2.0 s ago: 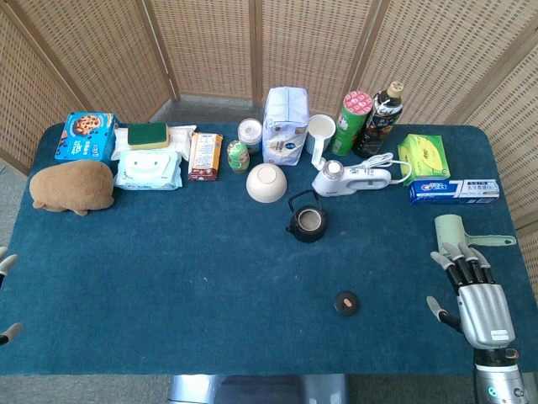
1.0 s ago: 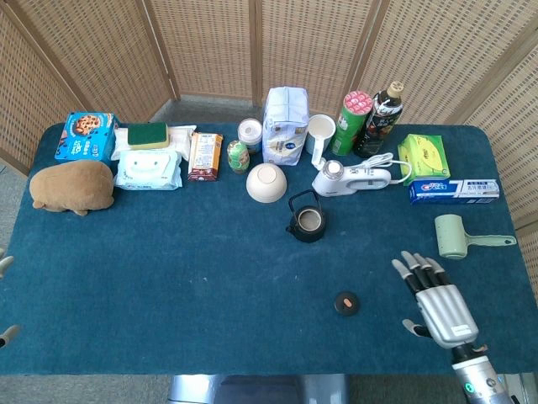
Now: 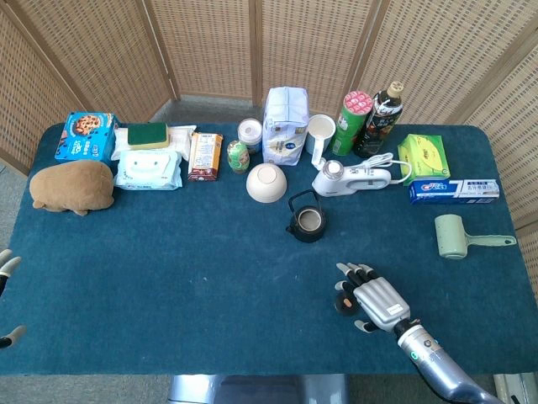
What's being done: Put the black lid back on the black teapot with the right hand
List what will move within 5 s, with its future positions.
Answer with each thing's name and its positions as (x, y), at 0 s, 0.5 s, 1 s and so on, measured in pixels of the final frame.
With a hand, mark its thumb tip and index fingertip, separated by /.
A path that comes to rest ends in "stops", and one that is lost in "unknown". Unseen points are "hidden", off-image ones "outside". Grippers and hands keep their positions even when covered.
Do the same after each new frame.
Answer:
black teapot lid: (346, 303) (346, 303) (346, 303) (346, 303) (346, 303) (346, 303) (346, 305) (344, 304) (336, 286) (325, 260) (322, 227)
right robot hand: (356, 322)/(336, 287) (354, 322)/(335, 285) (359, 318)/(339, 283) (358, 320)/(339, 285) (356, 319)/(338, 286) (355, 319)/(339, 288) (352, 318)/(340, 292) (350, 317)/(337, 291) (341, 300)/(329, 272) (330, 274)/(319, 246) (324, 242)/(319, 213)

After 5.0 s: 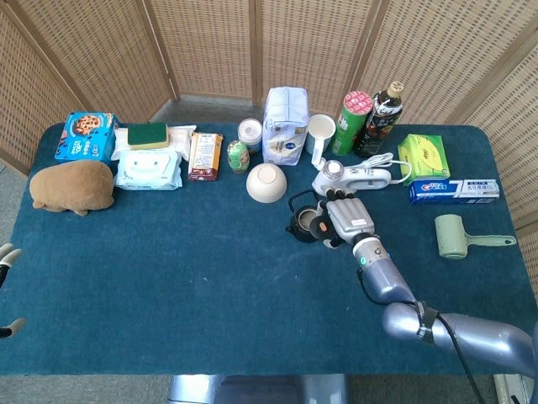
black teapot lid: (322, 227) (320, 218) (317, 218) (317, 217) (314, 218) stops
right robot hand: (324, 242)/(319, 213) (322, 231)/(319, 205) (319, 231)/(316, 205) (319, 230)/(317, 204) (318, 229)/(316, 201) (316, 232)/(313, 188) (321, 233)/(313, 182) (330, 230)/(322, 172) (323, 223)/(317, 169) stops

